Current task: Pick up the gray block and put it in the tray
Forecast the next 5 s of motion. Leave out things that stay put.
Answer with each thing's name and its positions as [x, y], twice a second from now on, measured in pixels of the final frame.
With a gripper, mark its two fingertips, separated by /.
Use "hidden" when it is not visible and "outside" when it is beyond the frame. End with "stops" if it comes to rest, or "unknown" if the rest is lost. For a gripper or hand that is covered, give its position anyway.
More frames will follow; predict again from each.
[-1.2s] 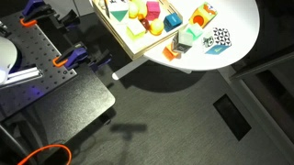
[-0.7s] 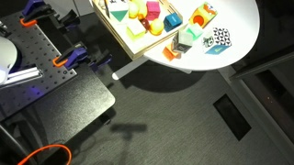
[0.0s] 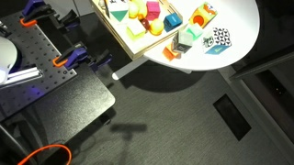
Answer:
robot gripper: outside outside outside outside outside outside [164, 0]/[182, 6] [169, 1]/[187, 19] [175, 14]/[192, 35] [180, 22]/[195, 43] [183, 26]/[197, 47]

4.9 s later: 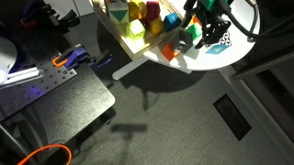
gray block: [182, 42] [182, 42] [182, 42] [182, 41] [179, 35] [171, 23] [166, 16] [167, 14] stops
wooden tray: [136, 21] [136, 21] [136, 21] [136, 21] [136, 21] [134, 19] [129, 15] stops
robot gripper: [183, 26]/[197, 47] [186, 25]/[197, 44] [185, 28]/[191, 47] [181, 32]/[184, 48] [179, 27]/[181, 41] [172, 15]/[174, 28] [165, 7]/[168, 20] [162, 2]/[165, 11] [155, 0]/[164, 1] outside outside

